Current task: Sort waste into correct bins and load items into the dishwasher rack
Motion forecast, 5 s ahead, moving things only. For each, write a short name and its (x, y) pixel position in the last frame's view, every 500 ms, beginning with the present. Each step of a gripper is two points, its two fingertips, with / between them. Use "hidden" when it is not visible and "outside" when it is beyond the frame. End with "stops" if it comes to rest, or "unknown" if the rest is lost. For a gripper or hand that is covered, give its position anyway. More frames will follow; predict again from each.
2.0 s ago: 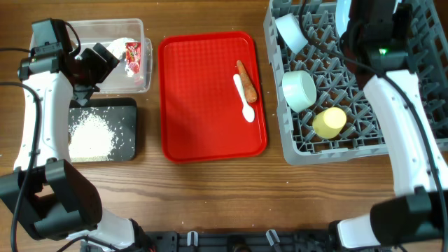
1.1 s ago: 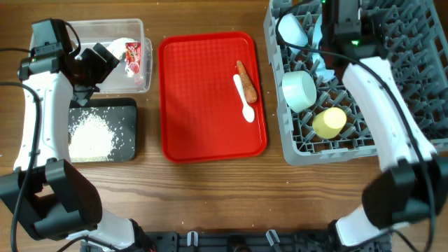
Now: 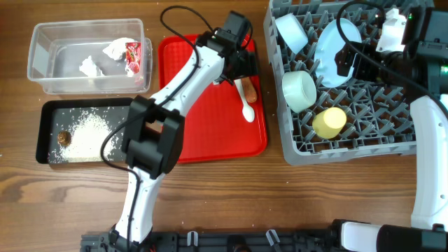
orange carrot: (247, 82) (246, 83) (220, 93) (226, 92) (183, 88) (110, 87) (104, 104) (98, 121) (94, 131) stops
white plastic spoon: (244, 99) (243, 100) (214, 109) (209, 111) stops
robot's left gripper: (228, 75)/(254, 69) (238, 81)/(252, 80) (196, 84)/(219, 83) (217, 91)/(236, 89) (215, 85)/(220, 84) (68, 100)/(72, 95) (98, 135)/(99, 130) (95, 142)/(103, 121) (105, 129)/(125, 100) (157, 112)/(189, 97) (162, 113)/(195, 101)
robot's right gripper: (336, 58)/(373, 64) (336, 59)/(373, 65) (336, 58)/(373, 65) (336, 60)/(372, 66) (335, 63)/(372, 70) (334, 64)/(371, 71) (333, 66)/(370, 73) (334, 66)/(370, 72) (334, 66)/(370, 72) (303, 66)/(338, 66) (245, 72)/(276, 68)

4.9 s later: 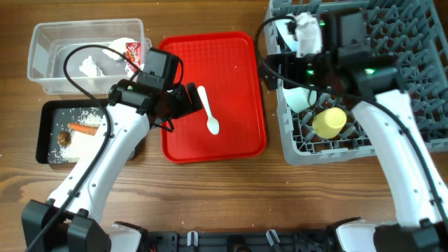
white plastic spoon: (209, 111) (209, 111) (209, 111) (210, 111) hidden hidden hidden hidden (328, 99) hidden hidden
robot's left gripper: (164, 114)/(197, 102) (122, 111)/(152, 90) (106, 113)/(134, 89) stops
robot's right gripper: (258, 70)/(291, 64) (205, 102)/(227, 97) (204, 116)/(221, 109) (208, 125)/(222, 117) (215, 119)/(218, 118) (220, 116)/(221, 116) (268, 72)/(268, 72) (335, 84)/(336, 83) (332, 80)/(336, 80) (314, 90)/(354, 84) (322, 99)/(366, 91)

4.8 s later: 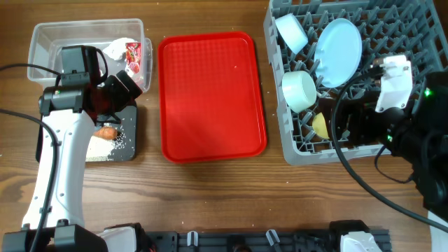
robot's left gripper: (106, 113)/(134, 89) (106, 113)/(134, 89) (106, 113)/(134, 89) (106, 113)/(135, 89) (106, 113)/(135, 89) (106, 113)/(135, 89) (100, 107)/(129, 83) (95, 116)/(130, 106) (108, 132)/(142, 126) (113, 137)/(146, 131) (113, 137)/(146, 131)
robot's right gripper: (320, 102)/(363, 95) (324, 84)/(369, 75) (303, 110)/(343, 95) (292, 135)/(327, 122) (294, 139)/(329, 126) stops

